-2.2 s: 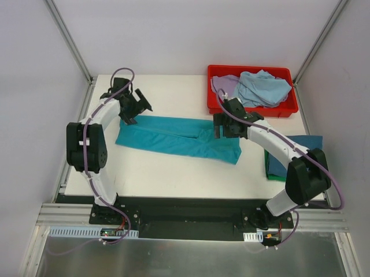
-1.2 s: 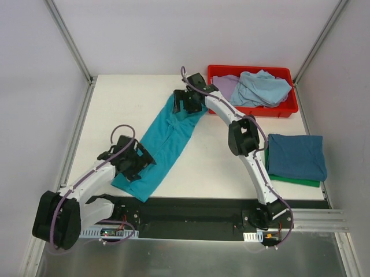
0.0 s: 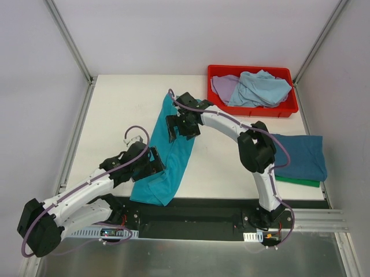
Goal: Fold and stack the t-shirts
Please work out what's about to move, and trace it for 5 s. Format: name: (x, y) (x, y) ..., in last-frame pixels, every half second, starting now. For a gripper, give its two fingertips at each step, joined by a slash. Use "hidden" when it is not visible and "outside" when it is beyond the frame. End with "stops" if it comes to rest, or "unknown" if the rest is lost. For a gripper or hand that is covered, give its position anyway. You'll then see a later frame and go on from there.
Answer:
teal t-shirt: (169, 151) (173, 143) (176, 135) stops
robot's left gripper: (146, 174)/(164, 167) (160, 174)/(177, 168) (175, 164)/(191, 159) (174, 173)/(189, 172) (178, 180)/(192, 180) (179, 179)/(193, 179) (179, 179)/(193, 179) (178, 179)/(192, 178) (177, 179)/(191, 179) (175, 179)/(189, 179) (153, 186)/(170, 181)
robot's right gripper: (171, 142)/(187, 139) (172, 131)/(188, 130) (179, 116)/(193, 115) (197, 151)/(212, 149) (190, 168)/(197, 167) (194, 170)/(202, 169) (199, 169)/(201, 168) (202, 166)/(202, 166) (211, 169)/(211, 169) (202, 166)/(218, 162) (209, 170)/(227, 170)

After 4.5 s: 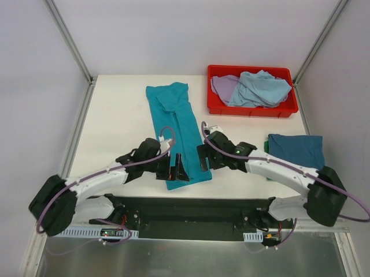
teal t-shirt: (179, 134) (179, 134) (179, 134) (179, 134) (182, 141) (181, 135) (181, 129) (181, 124) stops
robot's left gripper: (175, 179)/(189, 179) (153, 186)/(170, 181) (159, 190)/(171, 186) (167, 190)/(169, 189) (167, 193)/(168, 193) (172, 174)/(172, 174) (167, 143)/(167, 143) (162, 128)/(163, 128) (162, 126)/(163, 126) (157, 127)/(169, 123) (161, 134)/(176, 128)
robot's right gripper: (202, 166)/(218, 161) (209, 170)/(227, 170) (203, 173)/(217, 174) (204, 175)/(209, 175) (208, 187)/(208, 187) (204, 169)/(204, 169) (201, 136)/(201, 136) (199, 123)/(199, 123) (198, 123)/(198, 123) (190, 119)/(203, 121) (183, 122)/(199, 124)

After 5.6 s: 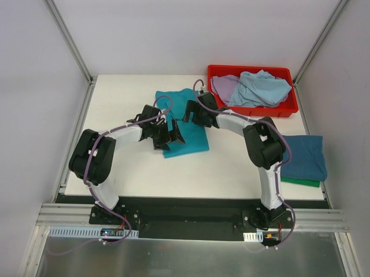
teal t-shirt: (182, 123) (188, 146) (189, 151) (188, 151) (189, 151) (189, 152) (188, 154) (188, 152) (191, 146) (189, 141) (188, 138)
robot's left gripper: (171, 148)/(185, 142) (170, 173)/(186, 169) (161, 180)/(177, 176) (160, 189)/(168, 186) (166, 186)/(168, 185) (166, 178)/(167, 178) (163, 161)/(163, 161) (168, 143)/(168, 143) (173, 129)/(174, 129) (176, 124)/(176, 123) (169, 122)/(185, 116)
robot's right gripper: (184, 120)/(200, 124) (191, 147)/(209, 149) (200, 162)/(216, 160) (203, 184)/(216, 185) (207, 185)/(211, 186) (207, 185)/(207, 185) (202, 183)/(202, 183) (210, 163)/(210, 163) (216, 147)/(216, 147) (214, 137)/(214, 137) (206, 126)/(218, 132)

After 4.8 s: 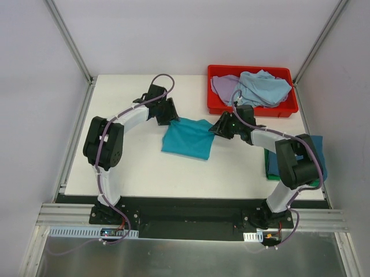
teal t-shirt: (188, 138) (188, 137) (189, 136) (192, 152) (195, 166) (195, 166) (195, 166) (196, 165) (216, 159) (242, 151) (271, 143)
robot's left gripper: (172, 123)/(180, 120) (175, 120)/(190, 115) (179, 126)/(193, 119) (178, 146)/(193, 140) (164, 144)/(181, 140) (140, 150)/(158, 144) (140, 154)/(159, 148) (139, 154)/(158, 147) (135, 155)/(153, 147) (132, 154)/(150, 145) (130, 153)/(148, 144)
robot's right gripper: (209, 129)/(215, 132) (198, 129)/(211, 133) (191, 125)/(204, 129) (194, 144)/(207, 147) (211, 142)/(227, 142) (224, 150)/(241, 153) (209, 163)/(226, 164) (205, 165)/(214, 164) (217, 161)/(217, 161) (261, 141)/(261, 141) (280, 133)/(281, 133)

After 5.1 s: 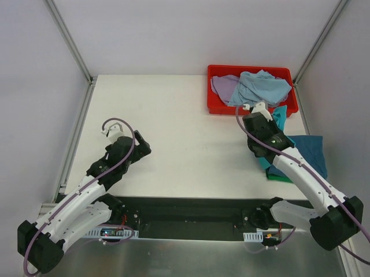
teal t-shirt: (275, 142) (288, 144) (297, 149) (298, 150) (292, 144) (287, 146) (289, 150) (291, 151) (291, 151) (293, 151) (296, 151)
robot's right gripper: (282, 132)/(282, 132) (305, 138)/(305, 138) (320, 147)/(320, 147) (313, 143)/(313, 143) (301, 136)/(301, 136) (294, 140)/(294, 140) (309, 143)/(309, 143) (301, 143)/(324, 142) (299, 124)/(322, 131) (298, 127)/(317, 137) (299, 135)/(317, 145)

